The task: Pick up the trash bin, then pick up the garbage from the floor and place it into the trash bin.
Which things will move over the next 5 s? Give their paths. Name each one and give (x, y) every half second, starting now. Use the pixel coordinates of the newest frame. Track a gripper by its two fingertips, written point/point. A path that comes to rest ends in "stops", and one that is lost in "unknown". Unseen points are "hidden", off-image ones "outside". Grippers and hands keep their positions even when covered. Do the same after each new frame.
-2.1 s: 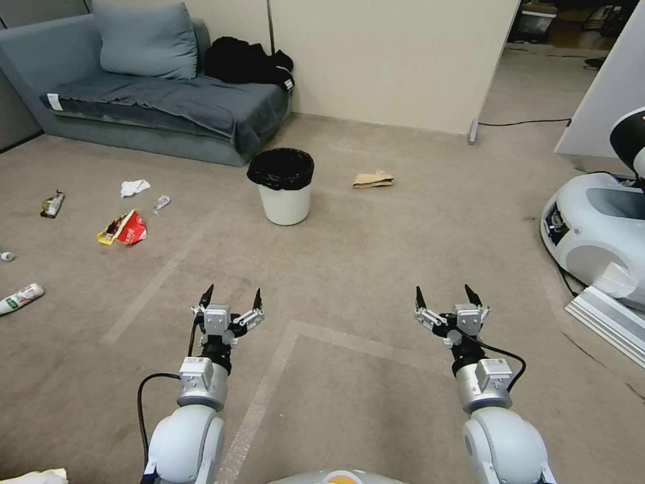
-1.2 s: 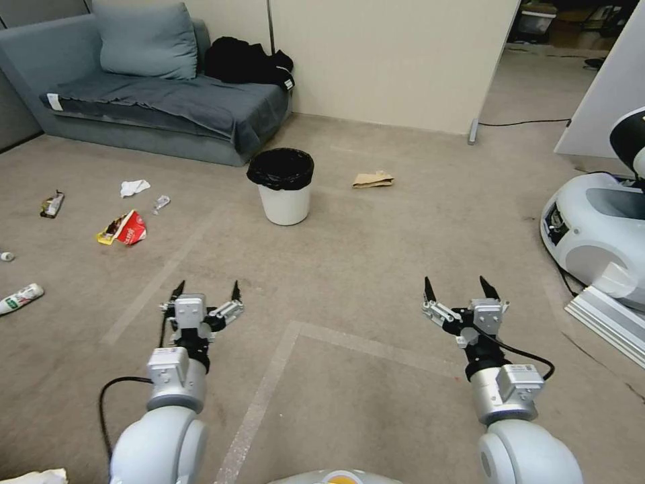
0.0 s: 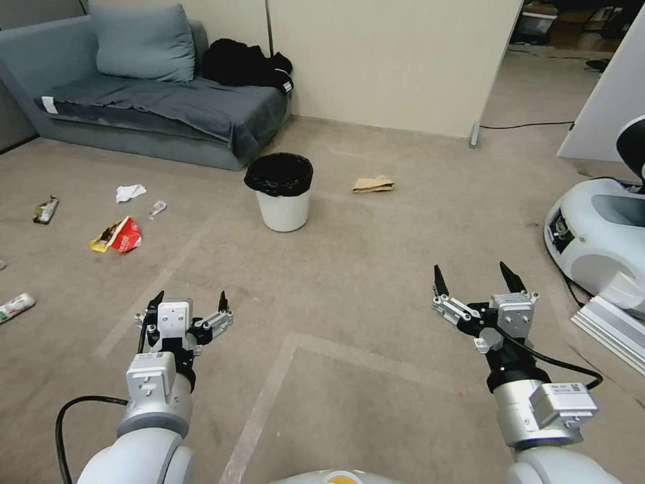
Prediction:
white trash bin with black liner: (280, 192) (276, 211) (272, 230) (267, 250) (263, 273) (257, 304) (254, 319) stops
brown paper bag: (374, 185) (376, 200) (379, 215) (382, 231) (387, 249) (391, 272) (394, 284) stops
red snack bag: (125, 236) (108, 260) (91, 284) (72, 310) (52, 339) (25, 380) (13, 399) stops
robot's left gripper: (162, 294)/(222, 292) (162, 295)/(222, 293) (164, 298)/(223, 297) (161, 298)/(221, 296) (162, 299)/(221, 297) (162, 298)/(222, 297) (161, 298)/(220, 296) (154, 296)/(207, 286) (161, 317)/(210, 306) (164, 328)/(208, 317) (187, 330)/(224, 318)
robot's right gripper: (501, 265)/(437, 268) (498, 265)/(435, 268) (498, 266)/(436, 269) (498, 267)/(436, 271) (497, 270)/(435, 273) (497, 270)/(435, 273) (496, 270)/(434, 273) (491, 271)/(430, 276) (497, 273)/(436, 277) (499, 277)/(438, 279) (500, 279)/(440, 281)

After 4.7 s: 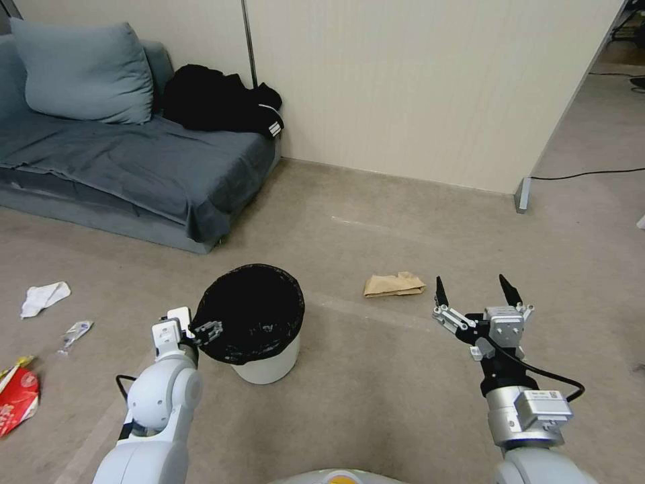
brown paper bag: (394, 285) (395, 286) (397, 286) (397, 286) (394, 285) (396, 293) (398, 300) (400, 308) (402, 317) (403, 324) (403, 324)
red snack bag: (12, 401) (14, 400) (16, 399) (16, 399) (12, 401) (9, 412) (5, 423) (3, 430) hidden hidden hidden
robot's left gripper: (172, 329)/(214, 318) (195, 329)/(224, 320) (210, 332)/(217, 330) (213, 338)/(215, 337) (196, 315)/(197, 315) (198, 318)/(198, 318) (198, 316)/(199, 316) (199, 316)/(199, 316) (198, 312)/(199, 312) (199, 304)/(199, 304) (198, 306)/(199, 306)
robot's right gripper: (500, 278)/(439, 280) (500, 279)/(440, 281) (501, 280)/(440, 282) (503, 274)/(441, 277) (499, 268)/(436, 273) (493, 266)/(431, 271) (489, 266)/(428, 273) (485, 267)/(424, 275) (487, 263)/(426, 275) (454, 276)/(413, 302) (432, 311)/(411, 345)

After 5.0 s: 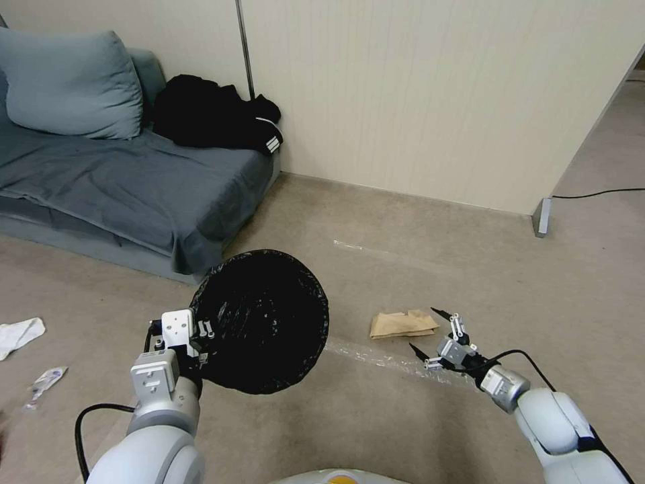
white trash bin with black liner: (259, 322) (259, 328) (258, 327) (259, 327) (260, 330) (259, 334) (263, 332) stops
brown paper bag: (403, 324) (403, 324) (403, 324) (403, 324) (403, 324) (403, 324) (403, 324) (403, 321) (402, 317) (401, 315) (399, 310)
robot's left gripper: (198, 306)/(199, 306) (198, 312)/(199, 312) (197, 312)/(198, 312) (199, 311)/(199, 311) (199, 314)/(200, 314) (198, 320)/(199, 320) (204, 315)/(204, 314) (201, 319)/(202, 319) (199, 321)/(200, 321) (198, 325)/(199, 325) (203, 320)/(204, 320)
robot's right gripper: (432, 311)/(411, 345) (415, 311)/(398, 343) (412, 318)/(394, 348) (408, 325)/(398, 341) (406, 326)/(405, 327) (403, 323)/(403, 323) (407, 320)/(399, 331) (415, 316)/(397, 341) (414, 311)/(395, 337) (407, 305)/(395, 320) (405, 311)/(404, 312)

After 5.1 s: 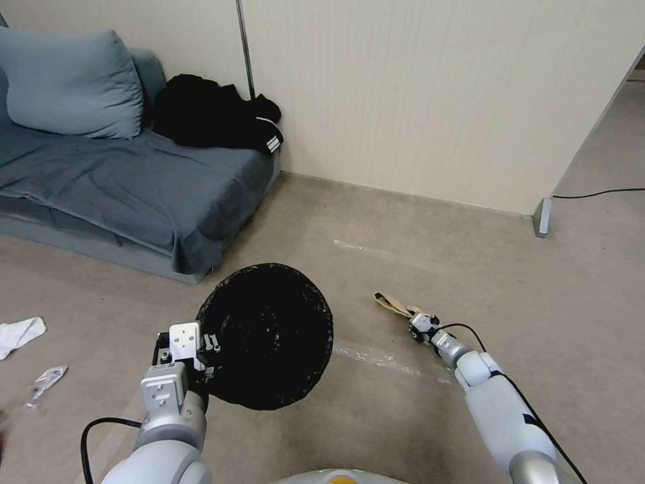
white trash bin with black liner: (264, 337) (275, 336) (284, 338) (288, 344) (289, 347) (290, 347) (287, 345) (281, 338) stops
brown paper bag: (399, 308) (393, 275) (346, 280) (277, 327) (276, 337) (286, 352) (287, 360) (283, 355) (284, 356) (285, 359) (286, 361)
red snack bag: hidden hidden hidden hidden hidden hidden hidden hidden (1, 446) (30, 409) (106, 345)
robot's left gripper: (204, 319)/(205, 319) (212, 312)/(212, 312) (225, 316)/(225, 316) (230, 320)/(231, 320) (231, 323)/(232, 323) (233, 322)/(233, 322) (232, 321)/(232, 321) (222, 314)/(223, 314) (224, 316)/(224, 316) stops
robot's right gripper: (407, 311)/(407, 311) (408, 289)/(408, 289) (351, 273)/(351, 273) (288, 339)/(288, 340) (290, 330)/(280, 341) (300, 320)/(269, 354) (342, 278)/(294, 317) (470, 279)/(408, 289) (466, 293)/(407, 299) (465, 288)/(406, 294) (466, 279)/(406, 284)

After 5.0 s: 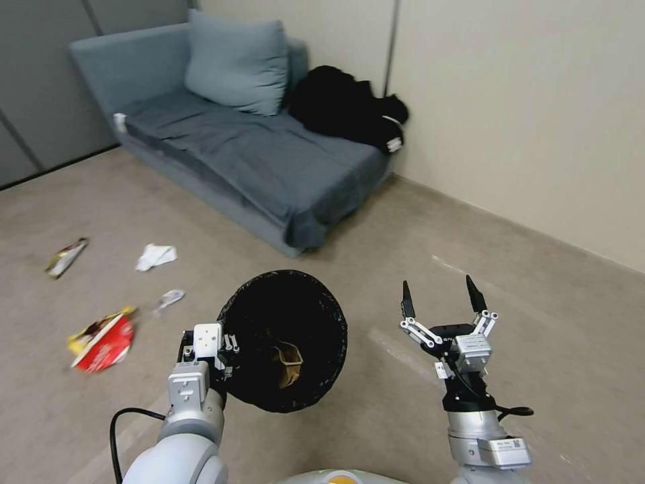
red snack bag: (106, 345) (177, 301) (238, 278) (301, 265) (362, 267) (372, 268) (372, 268) (376, 285) (382, 333) (386, 359) (386, 363)

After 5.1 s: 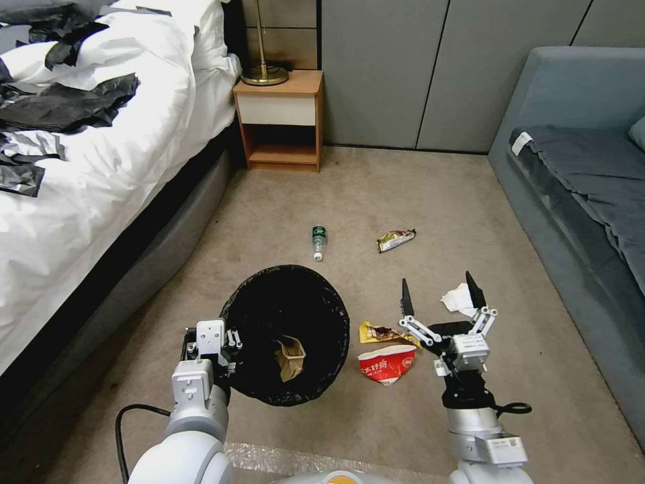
white trash bin with black liner: (284, 336) (282, 338) (280, 340) (280, 339) (280, 339) (279, 341) (278, 342) (277, 345) stops
brown paper bag: (289, 358) (286, 360) (285, 361) (285, 360) (285, 360) (284, 362) (283, 364) (283, 365) stops
robot's left gripper: (227, 315)/(227, 315) (223, 317)/(224, 316) (222, 318)/(223, 318) (222, 318)/(223, 318) (223, 318)/(223, 318) (223, 320)/(223, 320) (220, 321)/(221, 320) (220, 321)/(220, 321) (216, 325)/(216, 325) stops
robot's right gripper: (467, 273)/(406, 281) (467, 262)/(410, 272) (459, 304)/(411, 309) (445, 338)/(403, 343) (444, 349)/(405, 355) (424, 349)/(389, 356) (421, 352)/(387, 362) (416, 347)/(385, 364) (412, 344)/(384, 362) (404, 344)/(380, 357) (390, 353)/(380, 357)

